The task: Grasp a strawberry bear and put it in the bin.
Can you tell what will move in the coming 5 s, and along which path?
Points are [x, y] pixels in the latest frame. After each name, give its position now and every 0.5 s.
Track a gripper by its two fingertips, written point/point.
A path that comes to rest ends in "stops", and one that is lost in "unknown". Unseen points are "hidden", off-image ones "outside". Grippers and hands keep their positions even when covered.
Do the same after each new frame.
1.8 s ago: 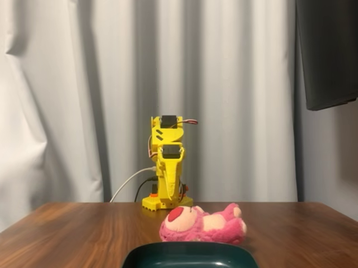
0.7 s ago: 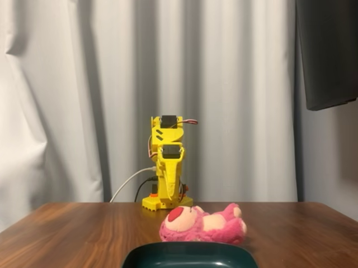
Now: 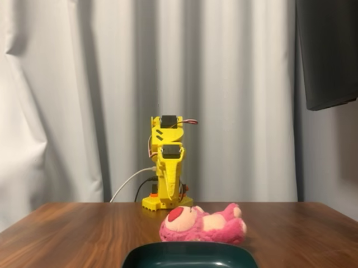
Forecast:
pink plush bear: [202, 226] [202, 226] [202, 226] [202, 226] [202, 226] [202, 226] [202, 226] [202, 226] [202, 223] [201, 218] [220, 183]
yellow gripper: [171, 199]/[171, 200] [171, 199]/[171, 200] [171, 197]/[171, 199] [170, 186]/[170, 190] [170, 180]/[170, 183] [181, 195]/[180, 197] [190, 210]/[187, 209] [201, 223]/[195, 218] [210, 227]/[203, 222] [205, 222]/[200, 218] [220, 183]/[216, 182]

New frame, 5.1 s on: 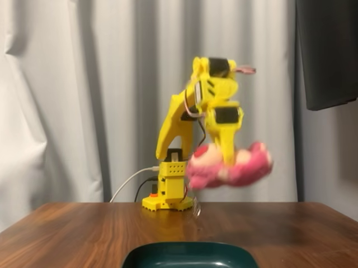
pink plush bear: [229, 166] [186, 156] [192, 152] [134, 166] [181, 171] [211, 176] [211, 178] [198, 221] [187, 256] stops
yellow gripper: [229, 165]/[225, 165] [183, 150]/[182, 155] [190, 141]/[189, 152] [131, 153]/[136, 165] [181, 159]/[180, 170] [214, 162]/[209, 174] [210, 152]/[206, 165] [184, 147]/[183, 155] [163, 128]/[164, 132] [167, 122]/[167, 125] [170, 173]/[170, 175]

